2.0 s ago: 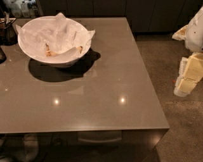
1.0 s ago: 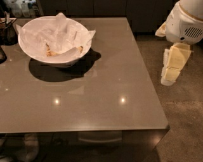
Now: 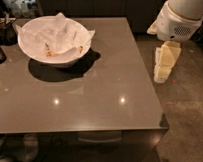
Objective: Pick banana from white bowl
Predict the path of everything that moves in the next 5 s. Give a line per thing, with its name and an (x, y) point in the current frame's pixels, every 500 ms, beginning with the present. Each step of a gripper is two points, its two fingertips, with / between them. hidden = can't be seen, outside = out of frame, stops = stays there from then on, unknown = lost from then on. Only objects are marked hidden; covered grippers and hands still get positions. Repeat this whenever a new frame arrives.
robot gripper: (159, 81)/(148, 32) (144, 64)/(135, 20) (135, 56)/(128, 14) (129, 52)/(123, 11) (120, 46)/(115, 7) (112, 42)/(105, 4) (103, 39)/(96, 1) (101, 40)/(93, 3) (94, 43)/(84, 9) (93, 43)/(83, 8) (90, 40)/(79, 4)

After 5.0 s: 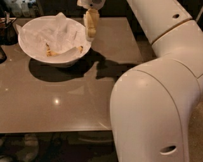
robot gripper: (90, 40)/(79, 4) (86, 41)/(74, 6) (83, 42)/(70, 8) (79, 43)/(67, 12) (74, 44)/(64, 21) (71, 45)/(64, 27) (70, 48)/(64, 33) (71, 52)/(66, 39) (71, 53)/(68, 44) (71, 53)/(67, 44) (73, 54)/(67, 42)

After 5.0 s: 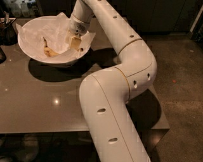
robot gripper: (73, 54)/(67, 42) (75, 55)/(67, 37) (75, 54)/(67, 36) (74, 53)/(67, 39) (73, 54)/(67, 43) stops

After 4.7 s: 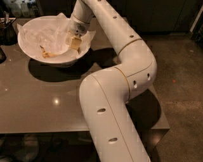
spotted yellow banana: (59, 55) (59, 55) (60, 55) (62, 54) (63, 53) (65, 53) stops
white paper-lined bowl: (55, 41) (55, 41) (55, 41) (57, 40) (59, 40) (60, 40) stops
robot gripper: (73, 54)/(67, 43) (73, 54)/(67, 43) (80, 51)/(75, 42) (82, 51)/(77, 44) (83, 51)/(79, 45) (85, 47)/(82, 38) (89, 36)/(87, 19) (89, 35)/(88, 9) (91, 37)/(89, 4) (88, 39)/(83, 6) (86, 40)/(77, 8)

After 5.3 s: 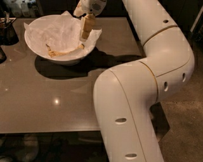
spotted yellow banana: (65, 53) (65, 53) (65, 53) (65, 53) (65, 53) (65, 53) (65, 53) (65, 52) (65, 50) (66, 47) (66, 45)
robot gripper: (82, 40)/(75, 15) (79, 41)/(73, 24) (77, 48)/(72, 34) (79, 51)/(73, 39) (79, 53)/(74, 43) (79, 53)/(74, 45) (79, 53)/(75, 46) (79, 53)/(75, 47) (78, 51)/(75, 46) (78, 49)/(75, 44) (78, 47)/(75, 41)

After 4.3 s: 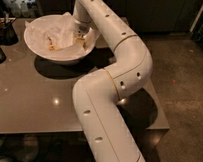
spotted yellow banana: (65, 48) (66, 46) (67, 43) (67, 41) (68, 40) (69, 41) (67, 40) (65, 40) (63, 40) (59, 41) (55, 41)
robot gripper: (78, 50)/(75, 45) (78, 47)/(75, 42) (78, 45)/(76, 39) (78, 43)/(76, 37) (78, 42)/(76, 36) (78, 43)/(77, 37) (76, 43)/(75, 36) (74, 44)/(73, 37) (72, 44)/(71, 37) (68, 45)/(67, 38) (64, 46)/(63, 38)

